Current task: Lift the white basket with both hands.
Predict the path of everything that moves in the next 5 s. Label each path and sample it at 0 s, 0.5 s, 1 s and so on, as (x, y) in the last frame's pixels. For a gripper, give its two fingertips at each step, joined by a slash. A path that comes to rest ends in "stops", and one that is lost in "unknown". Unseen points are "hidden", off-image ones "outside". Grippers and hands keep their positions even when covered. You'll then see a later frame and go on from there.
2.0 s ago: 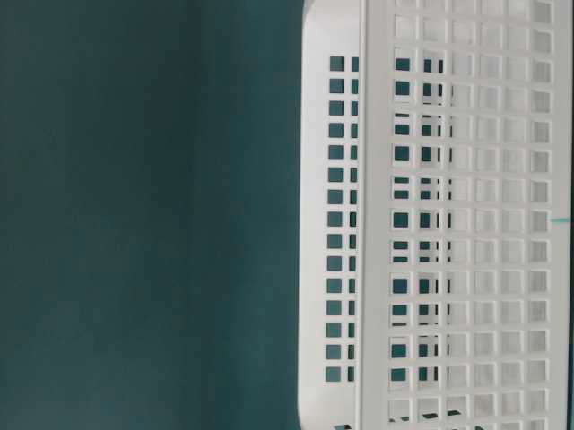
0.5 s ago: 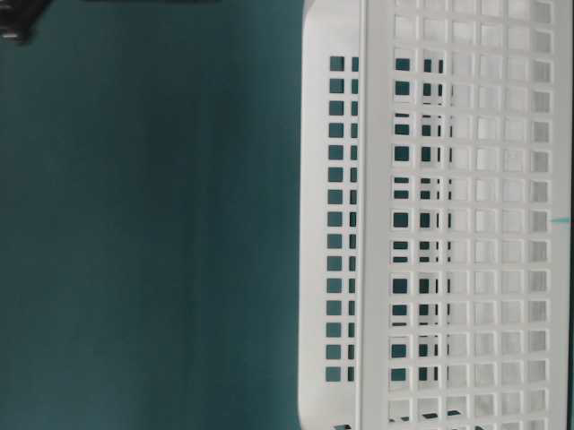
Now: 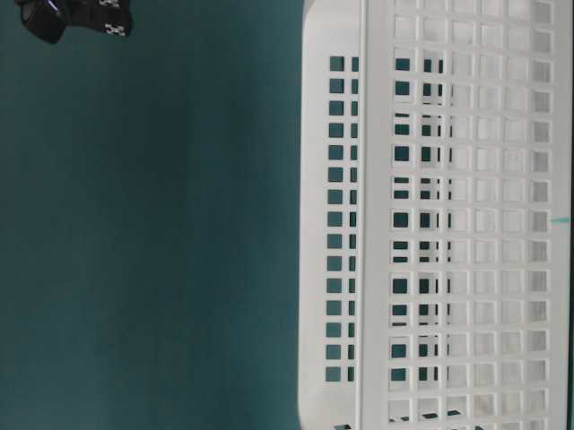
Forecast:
white plastic basket: (439, 219) (439, 219) (439, 219) (439, 219) (439, 219) (439, 219) (439, 219) (439, 219) (438, 219) (414, 216) (198, 218)
left gripper: outside outside outside (326, 417)/(323, 410) (365, 404)/(362, 399) (405, 394)/(401, 388) (415, 403)/(411, 394) (424, 417)/(420, 405) (432, 428)/(428, 416) (409, 428)/(405, 415) (223, 428)/(219, 426)
right gripper: outside outside (291, 4)/(289, 12) (342, 19)/(341, 26) (396, 34)/(393, 40) (430, 39)/(426, 45) (430, 36)/(425, 46) (440, 20)/(433, 34) (449, 4)/(440, 23) (427, 0)/(418, 19) (244, 0)/(239, 13)

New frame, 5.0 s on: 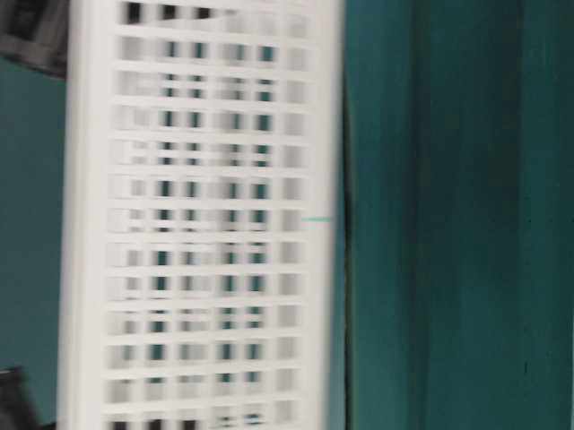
white plastic basket: (199, 218) (27, 203) hidden hidden hidden hidden hidden (35, 211) (170, 214) (284, 219) (364, 228)
left gripper: (223, 428)/(219, 426) outside outside outside outside outside outside outside (166, 428)/(162, 428) (267, 428)/(262, 428) (342, 428)/(336, 428)
right gripper: (244, 0)/(239, 13) outside outside outside outside outside outside outside (184, 0)/(178, 8) (297, 0)/(286, 14) (375, 4)/(363, 21)

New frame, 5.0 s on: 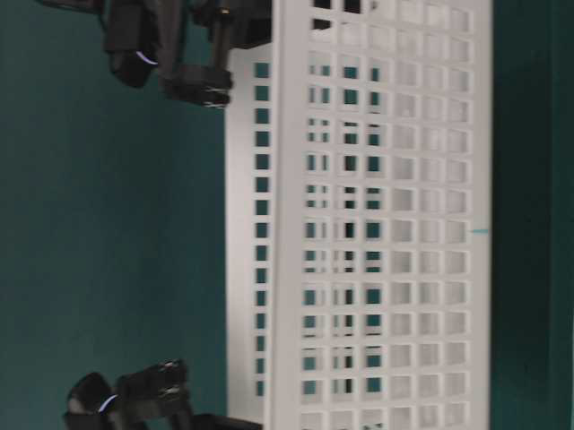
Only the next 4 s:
white plastic basket: (361, 228) (410, 219) (436, 215) (439, 217) (439, 220) stops
left gripper: (339, 428)/(334, 428) (397, 428)/(392, 428) (424, 428)/(419, 424) (424, 428)/(420, 424) (425, 428)/(421, 425) (427, 417)/(422, 411) (426, 391)/(420, 385) (397, 400)/(392, 394) (329, 421)/(326, 414)
right gripper: (372, 4)/(361, 21) (423, 1)/(412, 12) (446, 0)/(435, 7) (451, 0)/(440, 9) (453, 0)/(441, 12) (453, 21)/(444, 33) (450, 54)/(446, 61) (426, 25)/(422, 33) (340, 19)/(337, 26)

